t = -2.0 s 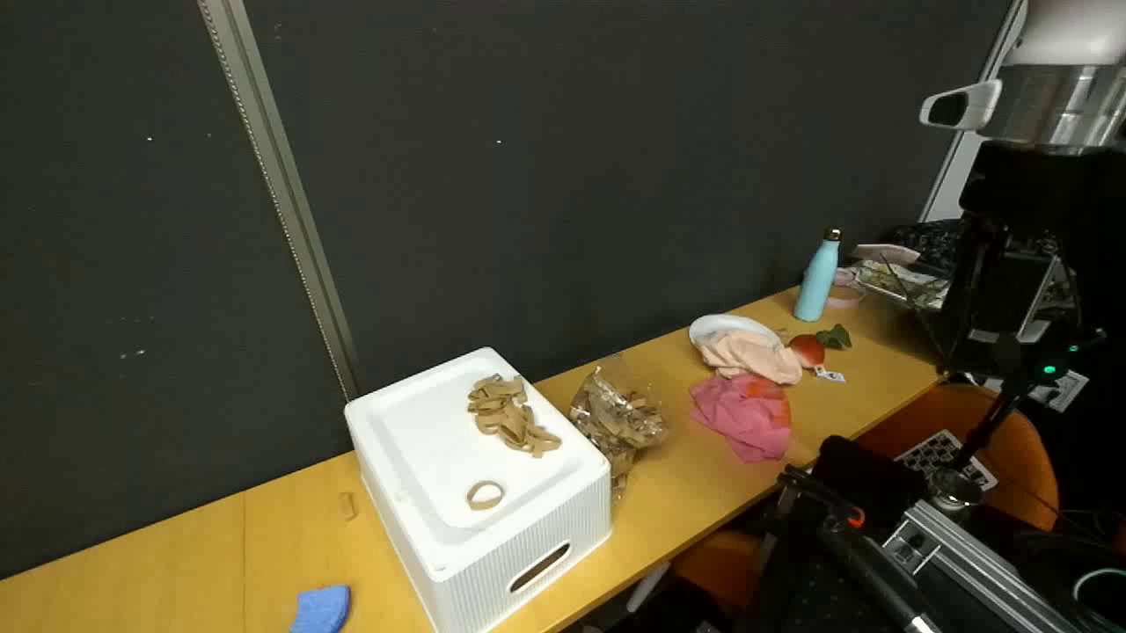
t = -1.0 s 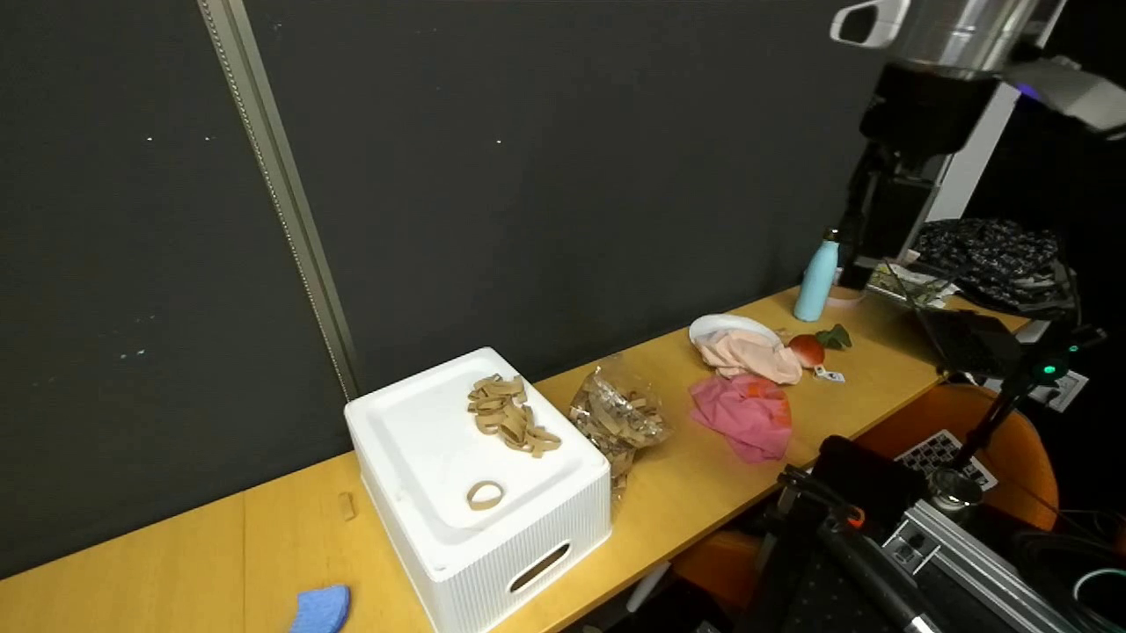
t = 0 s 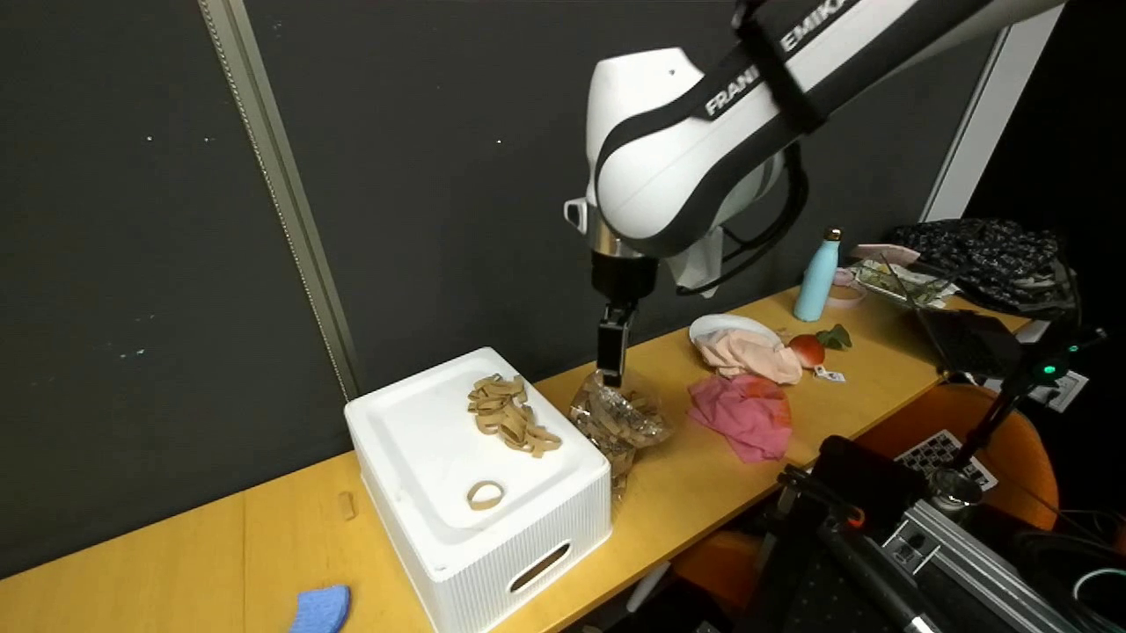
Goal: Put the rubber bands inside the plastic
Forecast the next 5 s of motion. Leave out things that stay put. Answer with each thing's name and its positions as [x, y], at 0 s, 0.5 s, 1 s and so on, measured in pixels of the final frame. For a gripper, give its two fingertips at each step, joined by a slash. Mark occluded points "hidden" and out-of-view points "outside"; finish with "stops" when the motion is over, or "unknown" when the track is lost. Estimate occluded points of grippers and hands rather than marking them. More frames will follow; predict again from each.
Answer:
bunch of tan rubber bands: [524, 429] [524, 429] [524, 429] [524, 429] [523, 429] [521, 428] [520, 426] [524, 416] [528, 406] [610, 376] [711, 376]
gripper: [626, 345]/[613, 385] [579, 379]/[567, 420] [563, 382]/[558, 422] [560, 394]/[555, 435] [549, 415]/[547, 459] [533, 410]/[531, 453] [520, 421]/[518, 451] [514, 431]/[514, 436] [528, 412]/[527, 415] [609, 381]/[607, 384] [704, 379]/[702, 381]

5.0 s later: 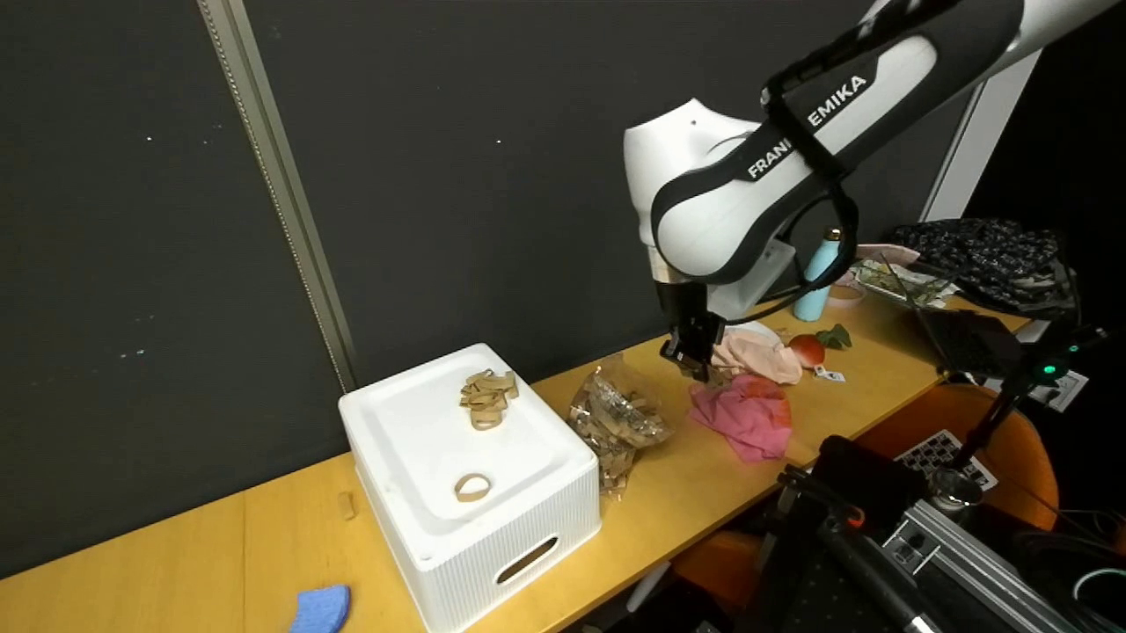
bunch of tan rubber bands: [711, 376] [696, 382] [644, 400] [607, 402] [601, 407] [600, 403] [602, 407] [606, 409] stops
gripper: [704, 379]/[702, 381] [689, 387]/[687, 389] [647, 397]/[645, 400] [605, 396]/[603, 399] [594, 412]/[592, 415] [593, 395]/[591, 398] [597, 393]/[583, 411] [593, 368]/[567, 403] [581, 361]/[557, 396] [557, 359]/[540, 396] [526, 374]/[520, 413]

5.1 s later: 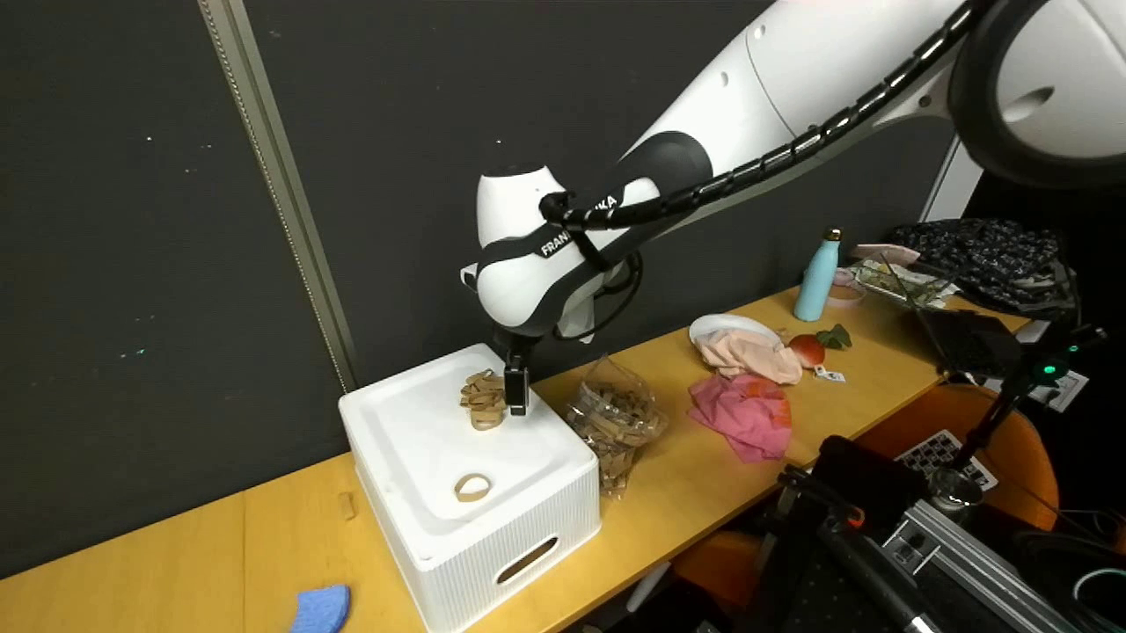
bunch of tan rubber bands: [487, 399] [487, 399] [487, 399] [486, 397] [487, 392] [498, 370] [542, 352] [615, 363] [644, 374] [632, 381] [609, 388]
tan rubber band: [486, 417] [486, 417] [484, 417] [481, 415] [482, 408] [494, 386] [491, 387] [484, 397] stops
gripper: [524, 376]/[519, 414] [506, 379]/[510, 418] [488, 380]/[494, 419] [479, 394]/[483, 416] [483, 402]/[483, 405] [494, 372]/[493, 375] [544, 352]/[543, 355] [624, 372]/[622, 375] [659, 379]/[657, 382] [629, 396]/[627, 398] [601, 394]/[599, 397]

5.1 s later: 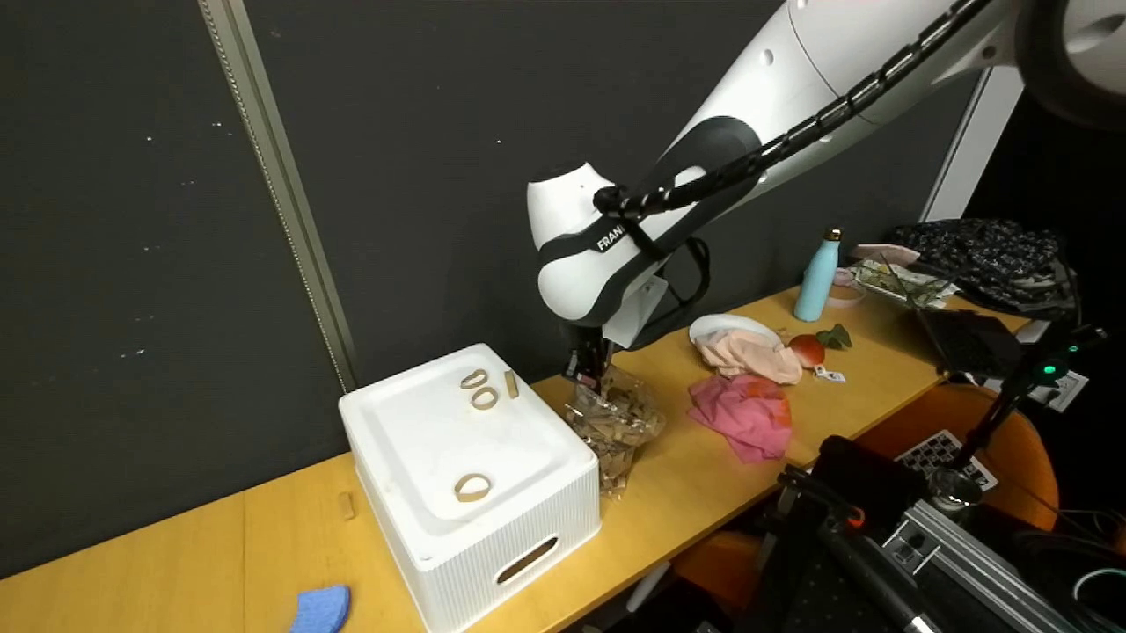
gripper: [598, 393]/[596, 396] [593, 389]/[588, 398] [598, 372]/[580, 402] [593, 366]/[569, 401] [598, 374]/[572, 409] [595, 349]/[569, 382] [561, 340]/[540, 375] [528, 359]/[513, 395] [501, 370]/[496, 408] [485, 366]/[487, 403] [483, 380]/[488, 415]

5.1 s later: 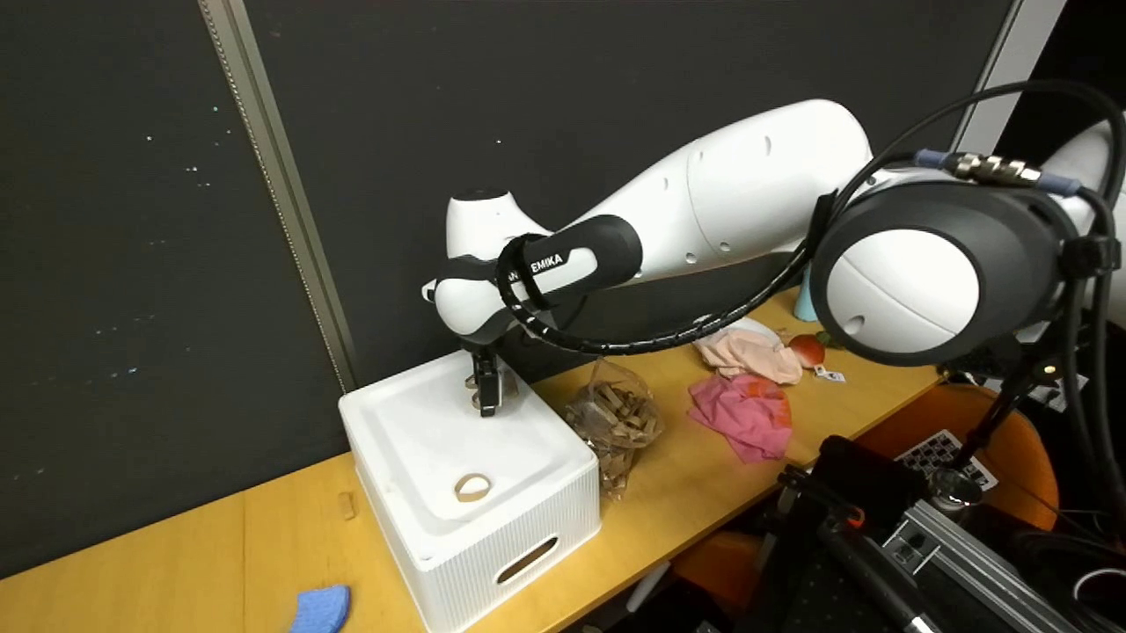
tan rubber band: [477, 380] [480, 386] [483, 391] [490, 385] [503, 363] [525, 353] [572, 362] [637, 374] [653, 384] [633, 396] [612, 407]
tan rubber band: [484, 397] [479, 397] [476, 397] [480, 389] [489, 364] [507, 351] [555, 361] [624, 374] [640, 385] [619, 398] [600, 411]
gripper: [483, 380]/[489, 415] [477, 391]/[481, 413] [475, 402]/[475, 404] [481, 394]/[481, 396] [488, 371]/[487, 372] [516, 354]/[515, 356] [560, 372]/[559, 373] [632, 379]/[631, 380] [653, 390]/[652, 391] [621, 392]/[620, 393] [602, 403]/[601, 404]

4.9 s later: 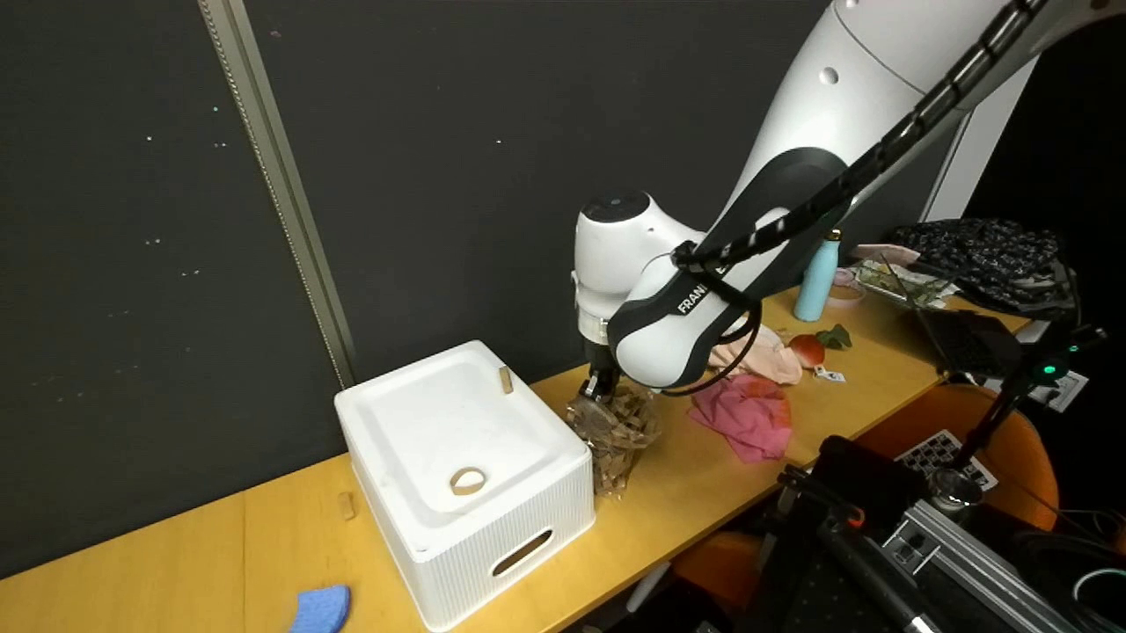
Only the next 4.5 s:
gripper: [606, 402]/[605, 403] [599, 398]/[590, 414] [604, 374]/[582, 413] [587, 365]/[561, 408] [547, 387]/[522, 429] [520, 407]/[496, 449] [499, 431]/[475, 476] [490, 447]/[472, 481] [477, 464]/[473, 472] [471, 463]/[471, 464]

